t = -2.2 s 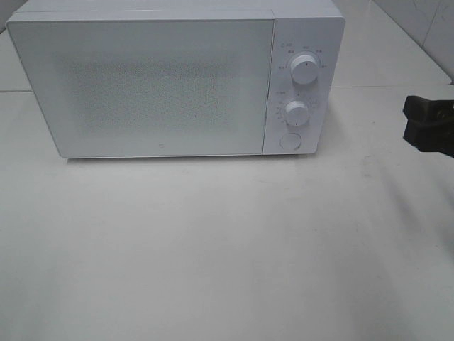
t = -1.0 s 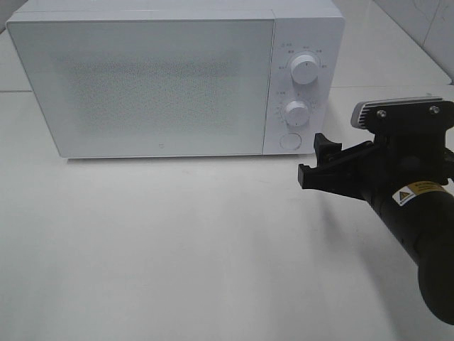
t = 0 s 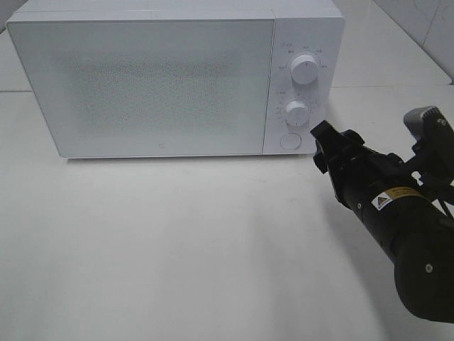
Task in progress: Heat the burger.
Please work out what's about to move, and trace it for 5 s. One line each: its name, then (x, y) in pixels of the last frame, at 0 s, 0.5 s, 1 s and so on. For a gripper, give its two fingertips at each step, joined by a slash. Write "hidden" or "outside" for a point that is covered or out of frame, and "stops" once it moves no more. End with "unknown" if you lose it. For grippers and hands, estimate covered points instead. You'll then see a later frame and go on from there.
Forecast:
white microwave door: (150, 90) (150, 90) (150, 90) (150, 90) (150, 90) (150, 90) (150, 90) (150, 90) (150, 90) (143, 105) (117, 131)
right gripper: (317, 159)/(323, 151) (329, 162)/(331, 154) (332, 164)/(332, 157) (306, 165)/(306, 158) (299, 157)/(299, 151) (294, 151)/(294, 145) (291, 147)/(291, 142) (291, 145)/(291, 140) stops

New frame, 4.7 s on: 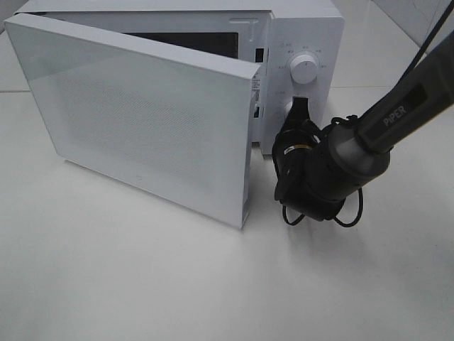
white microwave door: (138, 116) (104, 141) (99, 143) stops
right gripper: (289, 143)/(289, 139) (289, 143)/(289, 139) (289, 143)/(289, 139) (289, 155)/(288, 149) (289, 166)/(287, 159) (280, 181)/(283, 173) (301, 212)/(303, 202) (315, 211)/(321, 205) (330, 183)/(336, 178) (307, 164)/(314, 158) (249, 153)/(260, 142)

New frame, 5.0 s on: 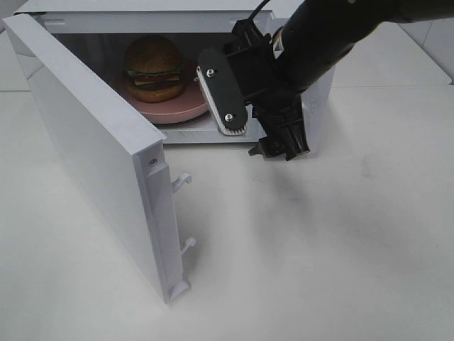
burger: (155, 69) (155, 69) (155, 69) (155, 69) (155, 69) (160, 68) (154, 68) (144, 69) (137, 72) (142, 79) (155, 81)
pink plate: (165, 91) (165, 91) (165, 91) (165, 91) (165, 91) (169, 90) (165, 90) (157, 91) (153, 94) (159, 101) (173, 104)
right gripper: (249, 153)/(260, 142) (207, 137)/(215, 125) (190, 139)/(191, 112) (177, 136)/(178, 107) (175, 129)/(176, 104) (174, 122)/(175, 111) (174, 121)/(175, 114) (174, 122)/(175, 114) (175, 125)/(176, 117) (184, 132)/(185, 125) (201, 137)/(200, 129)

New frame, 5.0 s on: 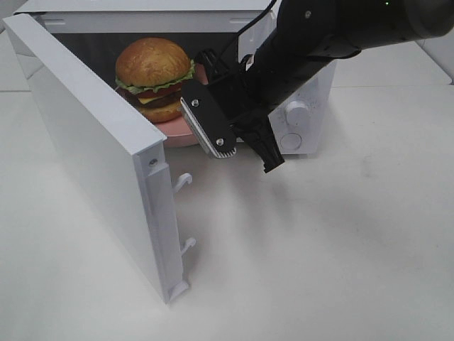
burger: (155, 81) (171, 87) (191, 98) (217, 104) (256, 112) (304, 122) (360, 119) (426, 109) (453, 107) hidden hidden
pink plate: (173, 104) (189, 113) (209, 126) (237, 136) (280, 150) (333, 165) (389, 163) (443, 153) (453, 151) hidden hidden
right gripper: (201, 137)/(200, 129) (220, 149)/(218, 140) (250, 173)/(245, 158) (279, 192)/(272, 176) (321, 213)/(312, 197) (370, 236)/(362, 219) (412, 238)/(408, 219) (441, 227)/(439, 207) outside (453, 284)/(453, 270) (453, 298)/(453, 285)

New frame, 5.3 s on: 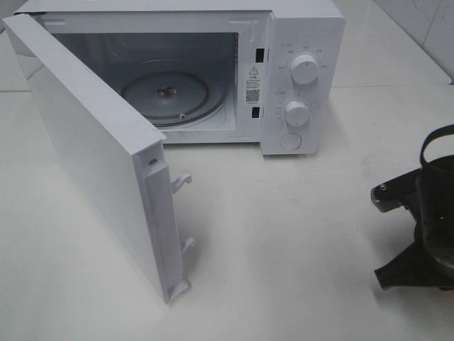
right gripper: (453, 297)/(453, 286) (453, 293)/(453, 283) (436, 290)/(453, 275) (432, 293)/(416, 252) (431, 277)/(415, 236) outside outside outside outside outside outside

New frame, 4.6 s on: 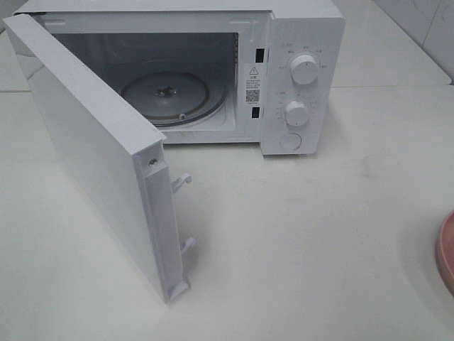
white microwave door: (99, 143) (99, 143) (99, 143) (99, 143) (99, 143) (99, 143) (99, 143) (107, 139) (130, 120) (148, 96) (149, 92)
left gripper: outside outside outside outside outside outside outside (29, 83)/(34, 94) (84, 81)/(88, 92) (138, 69)/(142, 80) (183, 56)/(186, 67)

